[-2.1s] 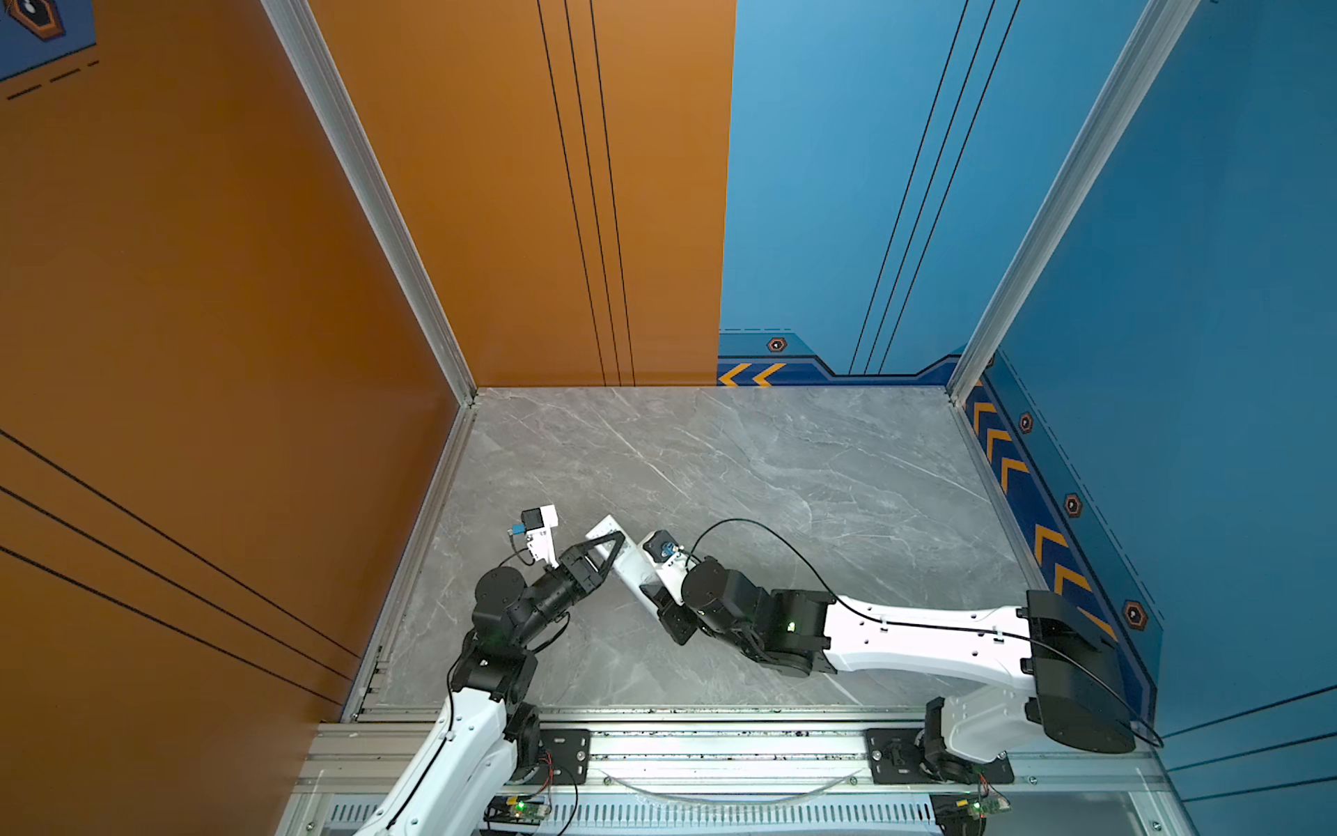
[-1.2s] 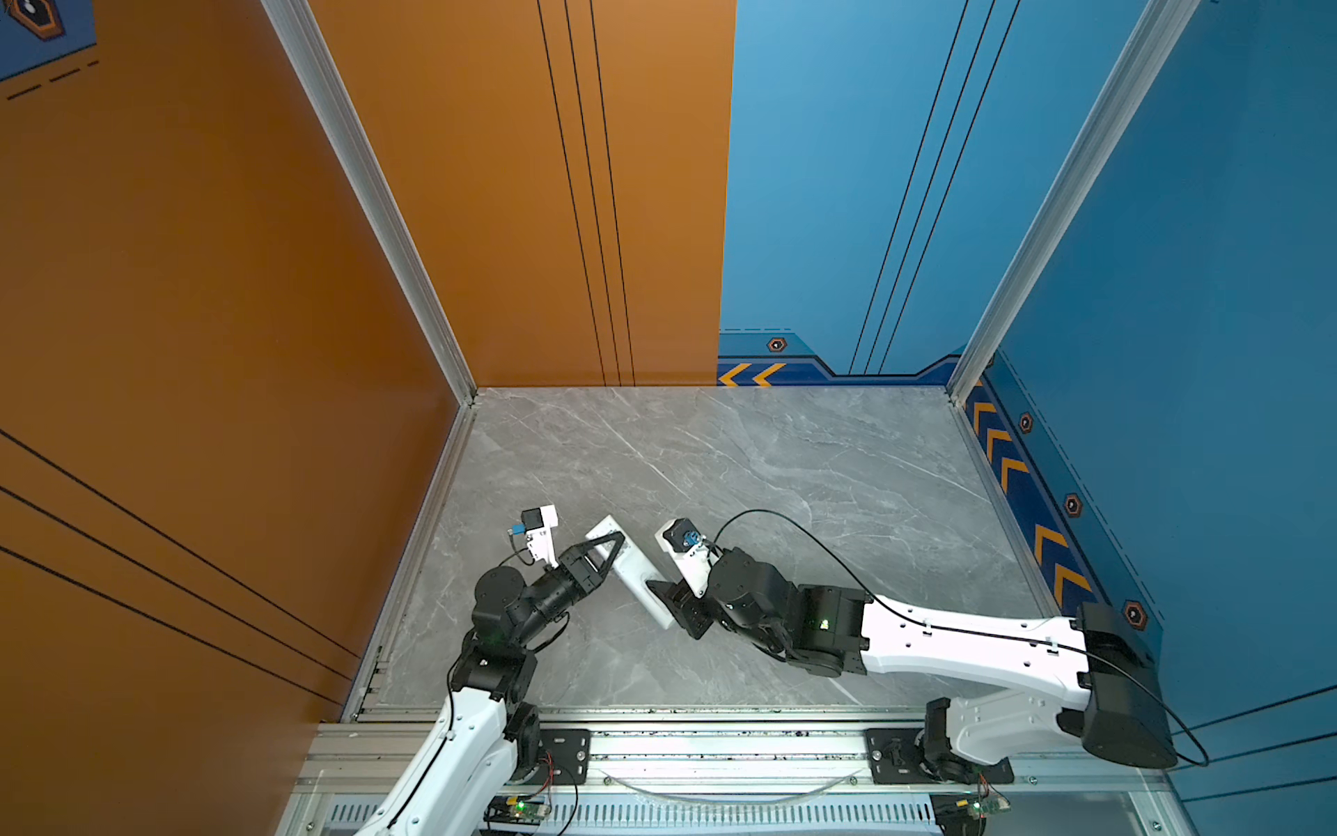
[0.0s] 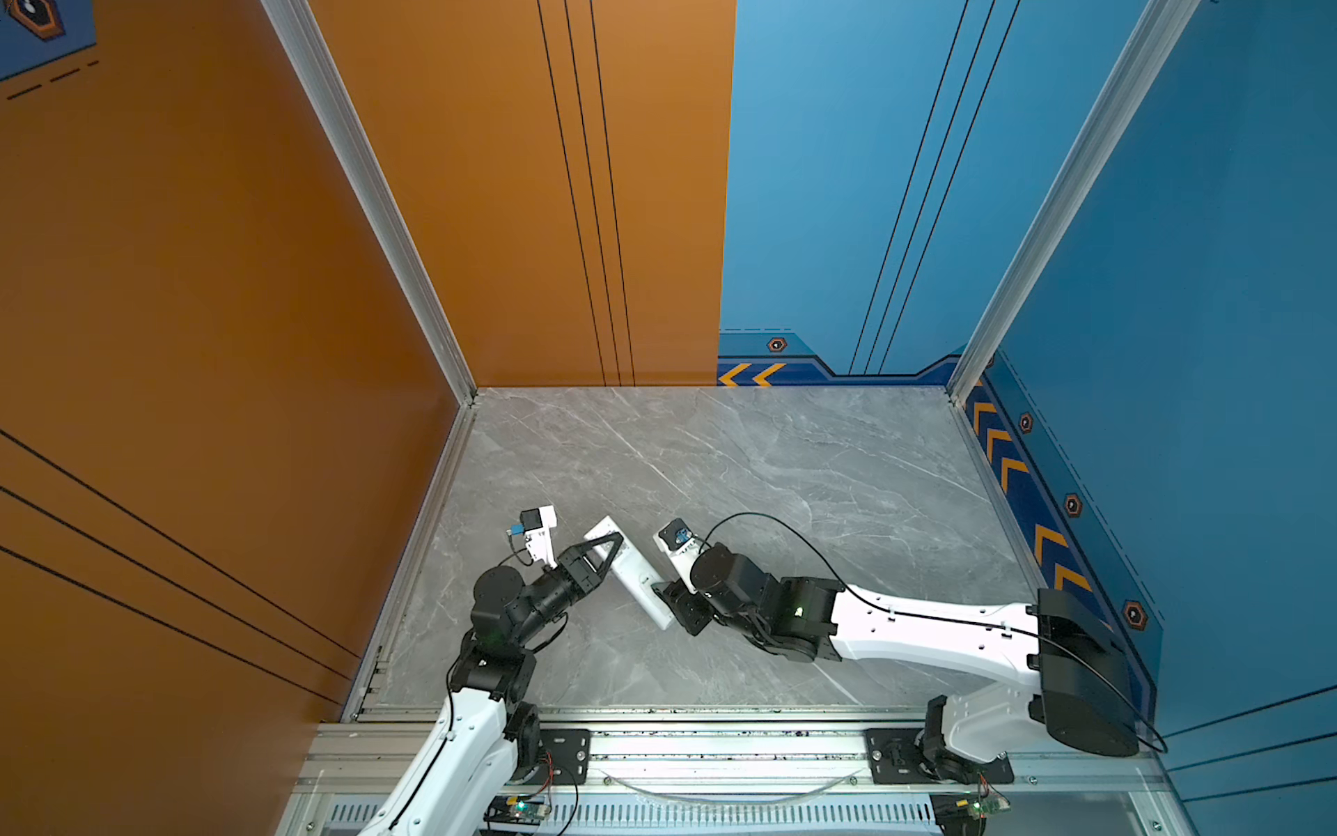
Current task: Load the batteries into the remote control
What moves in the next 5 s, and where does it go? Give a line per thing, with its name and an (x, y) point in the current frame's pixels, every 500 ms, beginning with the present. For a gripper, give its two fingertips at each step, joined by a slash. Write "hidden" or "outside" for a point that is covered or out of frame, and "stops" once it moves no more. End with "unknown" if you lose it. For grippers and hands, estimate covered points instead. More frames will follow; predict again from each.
white remote control: (633, 573) (631, 575) (630, 575) (629, 575) (630, 574) (638, 571) (656, 545) (675, 524) stops
robot's left gripper: (618, 540)/(621, 537) (617, 540)/(620, 538) (614, 542)/(617, 539) (612, 542)/(615, 539) (610, 543)/(614, 540) (604, 546)/(621, 530) (612, 534)/(628, 532) (633, 524)/(645, 545) (663, 526)/(674, 557) (676, 528)/(685, 555) (682, 533)/(688, 549)
robot's right gripper: (657, 585)/(679, 565) (653, 591)/(682, 563) (645, 603)/(678, 566) (644, 617)/(671, 584) (648, 615)/(666, 594) (652, 612)/(670, 591) (671, 589)/(688, 570) (692, 576)/(703, 558) (688, 587)/(691, 569) (687, 595)/(687, 577) (683, 596)/(682, 577)

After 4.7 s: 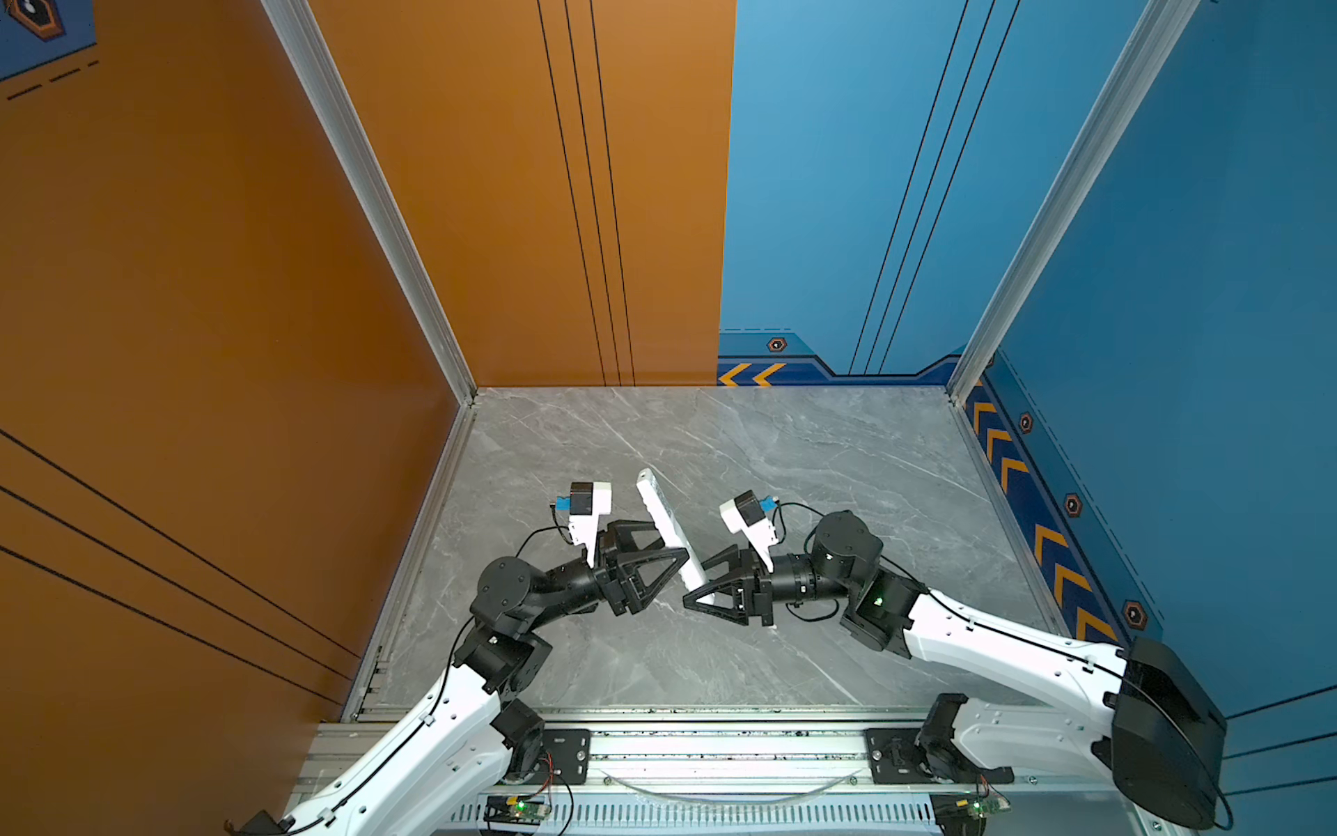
white remote control: (673, 535) (673, 533) (673, 531) (654, 549) (637, 568) (634, 587) (630, 601) stops
robot's left gripper: (678, 528)/(687, 554) (682, 532)/(687, 548) (677, 527)/(687, 541) (651, 532)/(671, 535) (631, 572)/(655, 570) (622, 594)/(648, 592) (620, 604)/(646, 604) stops
robot's right gripper: (685, 596)/(685, 578) (683, 595)/(682, 577) (690, 606)/(700, 566) (719, 589)/(750, 551) (748, 569)/(790, 538) (753, 569)/(796, 541) (757, 567)/(800, 540) (765, 569)/(808, 544) (775, 563)/(818, 540) stops

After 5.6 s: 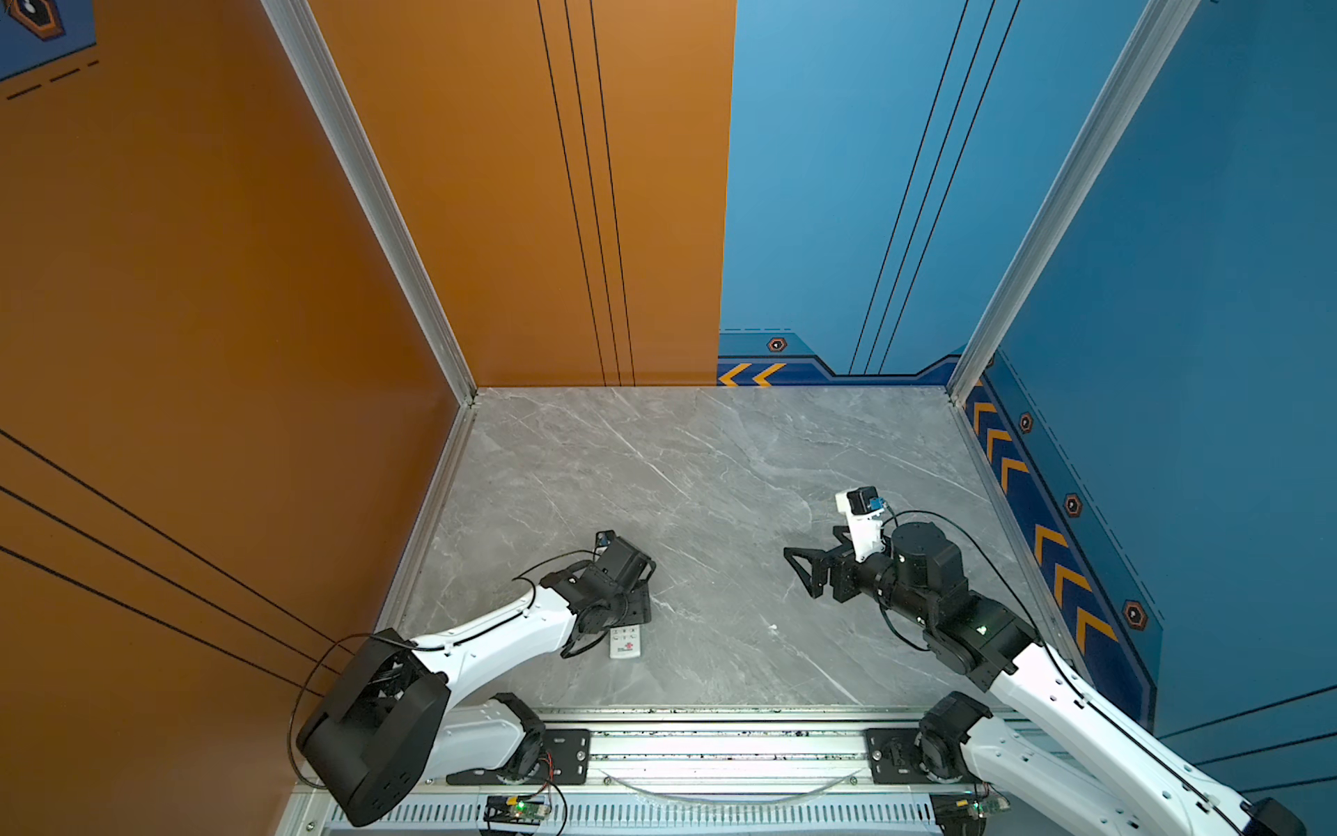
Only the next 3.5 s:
robot's left gripper: (605, 607)/(644, 602) (570, 579)/(624, 569) (498, 560)/(555, 542) (494, 538)/(552, 530) (513, 525)/(566, 524) (513, 506)/(565, 500) stops
robot's right gripper: (788, 551)/(833, 531) (806, 542)/(854, 527) (848, 520)/(903, 521) (877, 514)/(934, 525) (860, 524)/(915, 525) (860, 508)/(914, 509) (872, 499)/(926, 506) (877, 497)/(931, 506)

